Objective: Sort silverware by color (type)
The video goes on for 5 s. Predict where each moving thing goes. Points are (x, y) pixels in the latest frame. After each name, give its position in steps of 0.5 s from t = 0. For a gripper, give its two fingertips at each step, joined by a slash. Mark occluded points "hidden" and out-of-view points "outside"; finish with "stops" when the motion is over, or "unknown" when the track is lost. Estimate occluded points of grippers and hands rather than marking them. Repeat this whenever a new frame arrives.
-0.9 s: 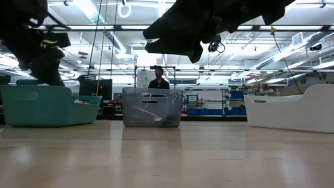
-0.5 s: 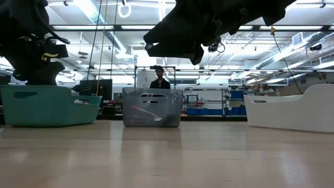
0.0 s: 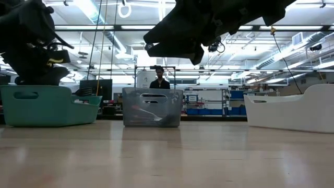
robot's left gripper: (65, 104)/(65, 104) (64, 104)/(67, 104) (77, 85)/(78, 85) (84, 64)/(82, 61) (83, 25)/(76, 19) (78, 26)/(70, 19) (70, 31)/(62, 25) (68, 34)/(60, 28) (58, 32)/(54, 30) (47, 21)/(43, 18) (54, 21)/(51, 19)
robot's right gripper: (146, 40)/(149, 53) (146, 43)/(150, 56) (169, 38)/(171, 49) (200, 49)/(201, 56) (226, 51)/(225, 56) (236, 49)/(236, 51) (238, 39)/(238, 39) (248, 23)/(248, 23) (259, 24)/(259, 25) stops

